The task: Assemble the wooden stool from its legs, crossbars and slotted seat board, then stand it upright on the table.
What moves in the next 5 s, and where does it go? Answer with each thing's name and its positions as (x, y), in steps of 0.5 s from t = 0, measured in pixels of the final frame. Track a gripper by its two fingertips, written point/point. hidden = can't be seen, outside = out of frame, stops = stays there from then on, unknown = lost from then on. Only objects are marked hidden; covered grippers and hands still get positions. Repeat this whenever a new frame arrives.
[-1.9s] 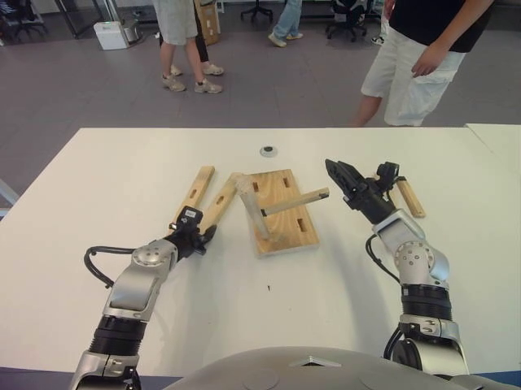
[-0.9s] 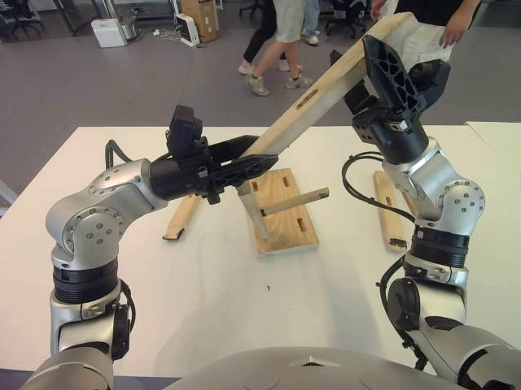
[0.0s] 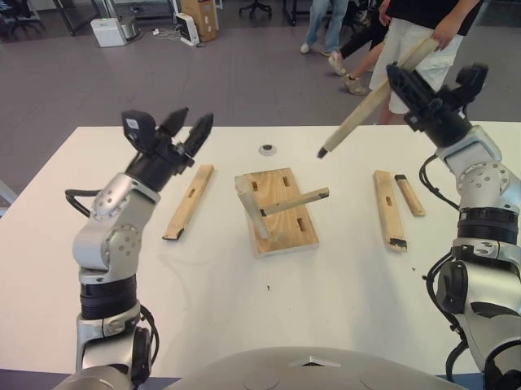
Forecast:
slotted wooden seat board: (281, 211) (281, 211) (281, 211) (278, 211) (276, 211) (276, 211) (287, 214) (291, 211) (291, 210) (290, 207) (289, 206)
wooden stool leg: (252, 206) (252, 206) (252, 206) (244, 204) (242, 203) (242, 203) (251, 202) (258, 199) stops
short wooden crossbar: (296, 202) (296, 202) (294, 202) (289, 202) (286, 202) (286, 202) (296, 206) (303, 201) (304, 200) (305, 196) (305, 194)
wooden stool leg: (378, 97) (354, 169) (339, 178) (331, 188) (328, 193) (327, 197) (340, 206) (346, 201) (347, 199) (346, 193) (346, 190)
left gripper: (188, 108)/(212, 113) (218, 209)/(238, 210) (222, 212)/(241, 213) (225, 215)/(244, 218) (231, 218)/(248, 223) (233, 219)/(249, 225) (241, 221)/(258, 227) (247, 222)/(265, 227) (230, 224)/(249, 231) (235, 225)/(254, 233) (235, 226)/(255, 233)
right gripper: (388, 66)/(395, 63) (360, 148)/(361, 137) (341, 162)/(340, 149) (331, 180)/(329, 163) (326, 190)/(323, 171) (323, 198)/(322, 179) (316, 230)/(320, 207) (338, 224)/(341, 203) (334, 222)/(343, 202) (348, 148)/(367, 123) (295, 100)/(325, 54)

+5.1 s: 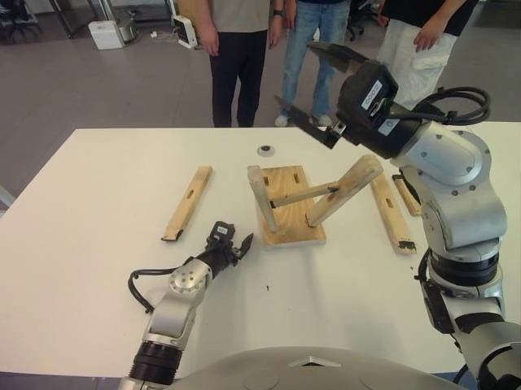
wooden stool leg: (261, 197) (265, 197) (265, 194) (265, 192) (265, 190) (262, 193) (254, 206) (253, 206) (267, 209) (297, 209) (320, 207)
short wooden crossbar: (305, 194) (308, 194) (306, 193) (305, 192) (304, 192) (302, 195) (293, 206) (292, 207) (300, 205) (314, 194) (323, 188)
wooden stool leg: (346, 190) (348, 190) (346, 186) (346, 183) (345, 180) (343, 182) (335, 190) (335, 191) (339, 187) (345, 173) (341, 164)
left gripper: (233, 227)/(253, 233) (243, 224)/(262, 229) (245, 219)/(265, 225) (245, 218)/(265, 225) (232, 201)/(254, 208) (187, 144)/(217, 144) (224, 152)/(251, 156) (233, 136)/(259, 134) (251, 143)/(274, 139) (297, 152)/(317, 150) (298, 170)/(313, 174)
right gripper: (274, 96)/(307, 45) (293, 139)/(313, 99) (279, 180)/(287, 149) (284, 145)/(304, 112) (308, 116)/(338, 86) (377, 115)/(413, 107) (342, 144)/(373, 134) (333, 106)/(359, 103) (338, 90)/(357, 92) (356, 68)/(361, 80) (359, 86)/(361, 95)

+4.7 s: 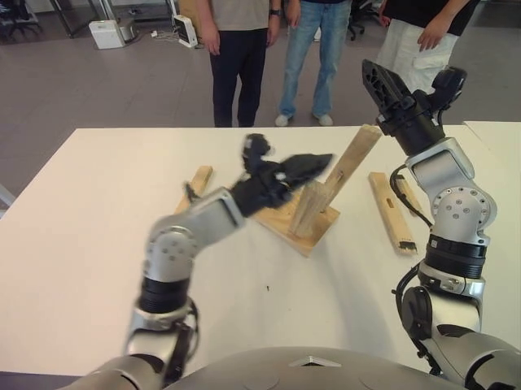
slotted wooden seat board: (289, 213) (290, 218) (290, 223) (290, 226) (285, 223) (280, 219) (278, 217) (280, 216) stops
wooden stool leg: (309, 209) (328, 205) (347, 201) (359, 195) (344, 178) (329, 161) (318, 149) (315, 147) (311, 144) stops
short wooden crossbar: (320, 190) (325, 187) (331, 184) (332, 180) (315, 169) (298, 159) (287, 152) (283, 151) (280, 150) stops
wooden stool leg: (347, 167) (338, 162) (329, 158) (317, 154) (294, 149) (271, 145) (256, 143) (252, 144) (248, 145) stops
wooden stool leg: (393, 213) (391, 211) (389, 209) (386, 207) (383, 204) (380, 201) stops
short wooden crossbar: (409, 195) (409, 195) (409, 195) (409, 195) (408, 195) (408, 195) (408, 195) (408, 195) (409, 195) (375, 153) (333, 100)
left gripper: (316, 155)/(334, 154) (286, 179)/(299, 188) (256, 203)/(263, 221) (233, 222)/(237, 247) (240, 219)/(247, 243) (247, 217)/(257, 239) (245, 213)/(258, 232) (230, 206)/(246, 222) (215, 199)/(234, 211) (221, 154)/(241, 161) (233, 100)/(254, 100)
right gripper: (364, 59)/(363, 75) (356, 103)/(359, 108) (348, 147)/(355, 141) (339, 184)/(350, 169) (327, 193)/(340, 178) (315, 202)/(330, 187) (322, 205)/(339, 193) (358, 201)/(376, 193) (394, 196)/(413, 194) (370, 161)/(389, 157) (331, 118)/(349, 110)

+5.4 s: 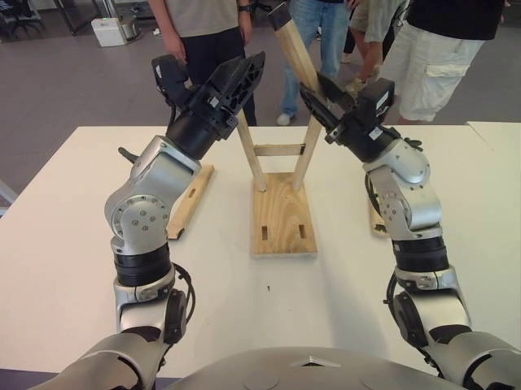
wooden stool leg: (189, 202) (189, 202) (189, 202) (189, 202) (189, 202) (189, 202) (187, 202) (185, 209) (185, 214) stops
short wooden crossbar: (300, 58) (278, 87) (256, 108) (206, 122) (163, 150) (182, 171) (181, 172) (176, 184) (176, 188) stops
left gripper: (243, 56)/(264, 52) (240, 54)/(262, 52) (230, 61)/(250, 60) (184, 87)/(200, 86) (149, 123)/(162, 122) (173, 146)/(183, 146) (175, 150)/(184, 150) (169, 164)/(178, 164) (170, 171)/(179, 170) (172, 171)/(183, 172) (169, 198)/(186, 198)
right gripper: (300, 84)/(317, 73) (279, 110)/(295, 96) (271, 123)/(286, 107) (326, 96)/(346, 86) (399, 67)/(427, 67) (394, 79)/(421, 78) (390, 84)/(417, 83) (386, 91)/(413, 90) (379, 99)/(405, 97) (372, 103)/(397, 101) (370, 104)/(396, 102)

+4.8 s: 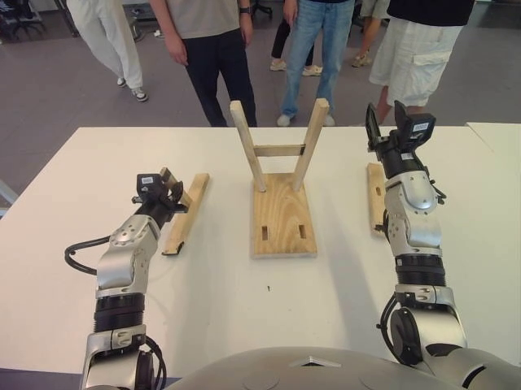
wooden stool leg: (186, 214) (186, 214) (168, 137) (219, 81) (306, 73) (323, 84) (326, 154) (321, 185) (327, 187) stops
short wooden crossbar: (177, 188) (178, 188) (141, 107) (176, 41) (246, 32) (256, 52) (275, 155) (277, 190) (282, 190) (284, 191) (283, 195)
left gripper: (167, 181)/(182, 181) (173, 223)/(193, 223) (149, 158)/(173, 160) (187, 113)/(212, 121) (251, 117)/(273, 132) (253, 128)/(265, 138) (209, 195)/(219, 197) (216, 202)/(226, 206) (217, 203)/(228, 206) (220, 205)/(230, 209) (224, 208)/(233, 212)
right gripper: (370, 102)/(396, 100) (370, 107)/(396, 106) (374, 81)/(398, 82) (359, 39)/(364, 52) (352, 9)/(333, 29) (351, 20)/(335, 33) (323, 128)/(327, 116) (314, 171)/(314, 154) (323, 172)/(323, 156) (326, 173)/(324, 157) (324, 183)/(321, 166)

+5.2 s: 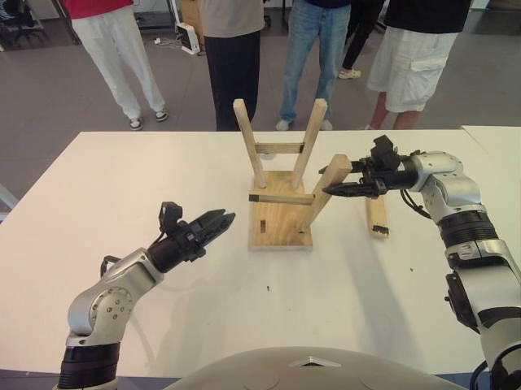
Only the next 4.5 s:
wooden stool leg: (377, 201) (380, 201) (379, 200) (386, 186) (361, 107) (308, 54) (272, 71) (269, 73) (249, 121) (229, 168)
left gripper: (225, 210)/(235, 214) (229, 212)/(239, 215) (231, 216)/(241, 220) (224, 209)/(236, 213) (216, 119)/(229, 124) (233, 20)/(245, 25) (243, 14)/(256, 13) (242, 15)/(256, 15) (237, 80)/(245, 89) (231, 145)/(235, 164)
right gripper: (322, 189)/(318, 171) (328, 214)/(334, 196) (354, 181)/(375, 170) (376, 200)/(396, 198) (352, 126)/(370, 122) (307, 82)/(319, 67) (294, 124)/(309, 101) (294, 129)/(309, 106) (303, 165)/(317, 146) (312, 202)/(325, 185)

